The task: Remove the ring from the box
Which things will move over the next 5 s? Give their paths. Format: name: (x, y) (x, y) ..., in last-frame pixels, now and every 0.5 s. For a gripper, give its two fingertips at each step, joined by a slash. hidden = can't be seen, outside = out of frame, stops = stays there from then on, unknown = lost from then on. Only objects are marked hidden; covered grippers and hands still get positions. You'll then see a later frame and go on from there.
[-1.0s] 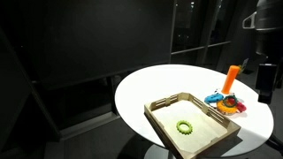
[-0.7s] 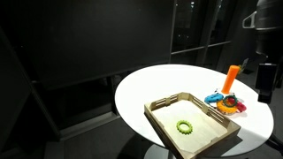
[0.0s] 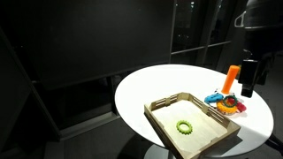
light green ring: (184, 127) (184, 127) (184, 127) (184, 127) (184, 127) (184, 127) (184, 127) (184, 127) (183, 127) (183, 126) (183, 117)
gripper: (262, 85)/(249, 96) (228, 86)/(213, 93) (211, 96)/(195, 103) (210, 102)/(194, 109) (209, 103)/(193, 110) (201, 111)/(186, 117) (194, 118)/(179, 125) (190, 120)/(175, 127) (188, 120)/(173, 127) (185, 121)/(174, 126) (185, 113)/(175, 116)

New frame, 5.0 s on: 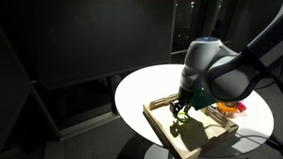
light green ring: (183, 117) (191, 105) (201, 99) (210, 98) (218, 98) (221, 98) (215, 104) (213, 105) stops
orange ring: (227, 107) (227, 107) (227, 107) (228, 107) (232, 108) stops
dark green ring: (230, 101) (230, 101) (230, 101) (231, 101) (235, 102) stops
red ring: (237, 105) (237, 105) (237, 105) (239, 105) (243, 106) stops
gripper: (185, 113)/(175, 116) (192, 101)/(182, 104) (204, 96)/(193, 98) (214, 95)/(203, 97) (222, 96)/(210, 97) (226, 96)/(214, 97) (230, 95)/(212, 96) (230, 95)/(212, 97) (235, 93)/(216, 97) (246, 88)/(227, 93) (255, 79)/(235, 83)

